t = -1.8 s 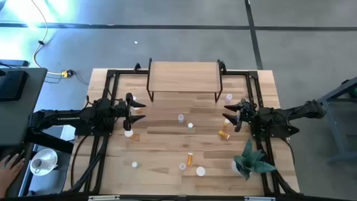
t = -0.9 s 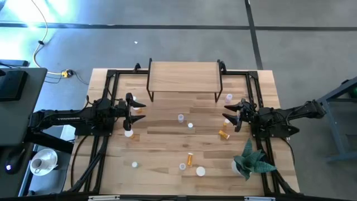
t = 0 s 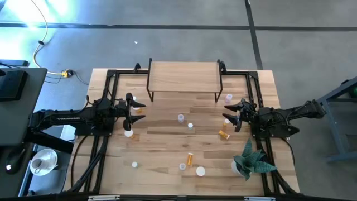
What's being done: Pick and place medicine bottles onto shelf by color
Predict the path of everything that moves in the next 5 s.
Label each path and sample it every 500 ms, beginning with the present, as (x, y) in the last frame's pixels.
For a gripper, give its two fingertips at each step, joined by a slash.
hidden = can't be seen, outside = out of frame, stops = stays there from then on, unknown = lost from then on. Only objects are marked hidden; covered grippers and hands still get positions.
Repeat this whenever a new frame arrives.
robot's left gripper: (146, 107)/(146, 116) (146, 107)/(146, 116) (146, 107)/(146, 116) (146, 107)/(146, 116) (146, 106)/(146, 116) (146, 107)/(146, 116) (146, 107)/(146, 116) (146, 103)/(147, 114) (144, 100)/(147, 110) (145, 98)/(147, 109) (139, 90)/(145, 99)

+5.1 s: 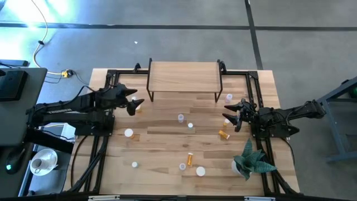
large orange bottle with white cap: (137, 108) (137, 108) hidden hidden (138, 107) (138, 107) (139, 107) (139, 107) (140, 107) (144, 108) (152, 111)
robot's left gripper: (137, 91)/(144, 100) (131, 98)/(141, 104) (131, 101)/(142, 105) (131, 104)/(142, 108) (130, 104)/(142, 108) (130, 105)/(141, 109) (132, 107)/(140, 110) (134, 106)/(141, 109) (135, 107)/(141, 109) (141, 107)/(147, 111) (150, 107)/(155, 112)

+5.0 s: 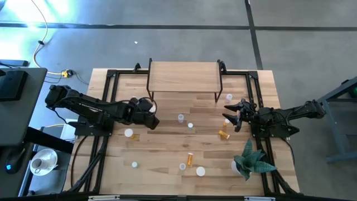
large orange bottle with white cap: (152, 111) (159, 92) (158, 71) (159, 67) stops
robot's left gripper: (150, 107)/(155, 112) (156, 87)/(161, 92) (156, 66)/(161, 71) (156, 66)/(161, 70) (156, 66)/(161, 70) (156, 66)/(161, 71) (154, 62)/(161, 68) (154, 62)/(160, 68) (157, 84)/(159, 92) (164, 103)/(164, 112) (164, 111)/(164, 120)

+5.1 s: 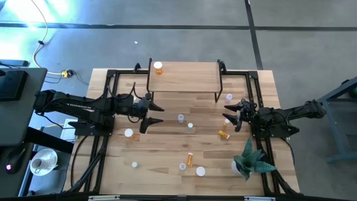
robot's right gripper: (222, 113)/(224, 107) (222, 114)/(224, 107) (227, 112)/(226, 105) (216, 116)/(217, 107) (204, 126)/(204, 117) (194, 128)/(195, 120) (188, 128)/(189, 120) (189, 129)/(190, 121) (189, 130)/(189, 123) stops

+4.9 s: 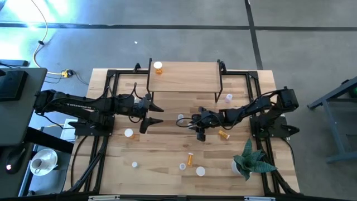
small green bottle with white cap: (190, 126) (189, 126) (189, 111) (210, 73) (213, 64) (209, 65) (208, 68) stops
robot's right gripper: (189, 128)/(189, 124) (187, 128)/(187, 124) (188, 109)/(189, 105) (208, 69)/(211, 66) (210, 64)/(213, 63) (207, 65)/(210, 63) (207, 67)/(210, 65) (207, 69)/(211, 66) (209, 66)/(214, 62) (209, 88)/(213, 83) (199, 114)/(201, 108)

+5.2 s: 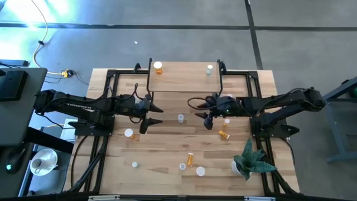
pale purple bottle with white cap: (181, 118) (181, 118) (181, 118) (181, 118) (180, 118) (180, 118) (180, 118) (179, 110) (174, 90) (173, 73) (175, 66)
robot's left gripper: (163, 112)/(163, 122) (169, 113)/(169, 122) (177, 111)/(177, 120) (182, 113)/(183, 122) (181, 110)/(182, 119) (180, 112)/(182, 120) (181, 114)/(182, 119) (181, 113)/(182, 118) (176, 96)/(177, 101) (169, 62)/(172, 66) (175, 65)/(177, 68)

